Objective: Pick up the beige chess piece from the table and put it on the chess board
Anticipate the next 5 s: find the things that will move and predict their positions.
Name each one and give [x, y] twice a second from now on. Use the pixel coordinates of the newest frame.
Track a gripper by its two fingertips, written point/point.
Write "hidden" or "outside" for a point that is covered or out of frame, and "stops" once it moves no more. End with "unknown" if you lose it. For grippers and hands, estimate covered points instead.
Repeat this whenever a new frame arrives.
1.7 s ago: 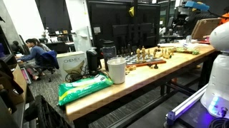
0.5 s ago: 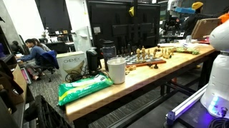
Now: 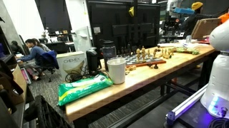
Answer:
gripper: [172, 36]/[164, 36] [170, 37]/[162, 38] [166, 38]/[159, 40] [166, 39]/[159, 40] [166, 42]/[160, 43] [165, 45]/[160, 46] [166, 46]/[161, 46] [167, 47]/[162, 47] [166, 47]/[161, 47] [165, 49]/[161, 49] [164, 52]/[160, 52]

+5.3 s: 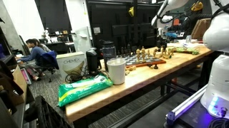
beige chess piece: [162, 51] [162, 51] [162, 51] [160, 49] [160, 47] [159, 46] [159, 45] [160, 45] [157, 47] [156, 47] [154, 48]
gripper: [164, 52]/[160, 52] [163, 53]/[161, 53] [162, 53]/[161, 53] [161, 51]/[160, 51] [160, 49]/[159, 49] [160, 48]/[160, 48] [161, 47]/[160, 46] [161, 47]/[160, 47] [159, 49]/[158, 48] [156, 50]/[155, 49] [155, 49]/[155, 49]

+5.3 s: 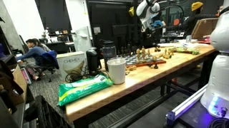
beige chess piece: [153, 48] [153, 48] [152, 49] [150, 48] [147, 47] [145, 47] [144, 48] [144, 49] [144, 50] [144, 51] [144, 52]
gripper: [157, 47]/[156, 48] [156, 47]/[155, 47] [155, 48]/[154, 48] [151, 46]/[151, 47] [148, 45]/[148, 45] [145, 44]/[145, 45] [146, 48]/[145, 48] [146, 50]/[145, 50] [146, 53]/[146, 52] [146, 55]/[146, 55] [147, 56]/[146, 56]

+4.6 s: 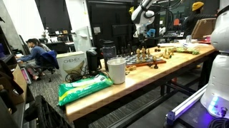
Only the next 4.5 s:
gripper: [146, 55]/[146, 55] [147, 56]/[147, 56] [147, 57]/[147, 57] [147, 57]/[147, 56] [147, 57]/[147, 56] [147, 57]/[146, 56] [146, 56]/[146, 56] [146, 54]/[146, 53] [144, 49]/[144, 49] [143, 42]/[140, 43]

